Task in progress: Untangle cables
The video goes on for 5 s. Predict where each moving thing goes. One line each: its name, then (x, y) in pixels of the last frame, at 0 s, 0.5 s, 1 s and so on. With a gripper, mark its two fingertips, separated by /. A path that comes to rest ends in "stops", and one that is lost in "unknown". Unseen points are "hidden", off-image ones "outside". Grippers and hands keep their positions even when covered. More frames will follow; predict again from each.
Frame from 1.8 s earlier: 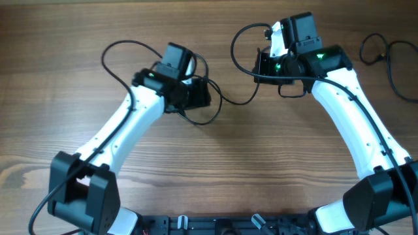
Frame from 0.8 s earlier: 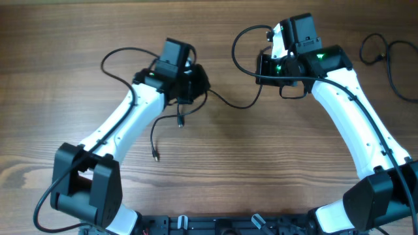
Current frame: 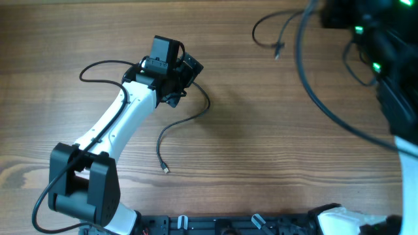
black cable with silver plug: (168, 104) (168, 104) (168, 104) (168, 104) (168, 104) (168, 104) (168, 104) (203, 74) (302, 34) (372, 49) (372, 61)
black cable with black plug: (283, 29) (417, 82) (399, 78) (381, 74) (377, 73) stops
robot's left gripper: (181, 92)/(199, 67) (180, 92)/(198, 68) (180, 93)/(198, 68) (177, 85)/(201, 66) (86, 88)/(103, 57) (82, 96)/(96, 63) (86, 97)/(99, 65) (87, 97)/(100, 64) (130, 71)/(150, 45) (191, 76)/(217, 59) (192, 77)/(218, 60)
robot's right gripper: outside outside outside (373, 31)/(391, 53) (196, 61)/(219, 46) (171, 93)/(175, 75) (168, 86)/(173, 74) (173, 80)/(173, 80) outside outside (384, 6)/(408, 28)

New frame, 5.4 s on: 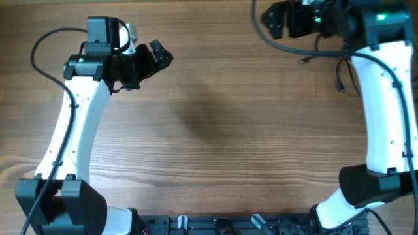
robot's left gripper: (148, 73)/(173, 57) (141, 74)/(167, 58) (141, 74)/(166, 58) (141, 74)/(166, 58) (141, 74)/(166, 58) (140, 74)/(166, 58) (127, 63)/(156, 53) (120, 111)/(155, 117) (124, 123)/(157, 128) stops
robot's right gripper: (263, 19)/(297, 11) (260, 17)/(299, 10) (256, 28)/(298, 4) (293, 119)/(335, 106) (281, 130)/(315, 116) stops

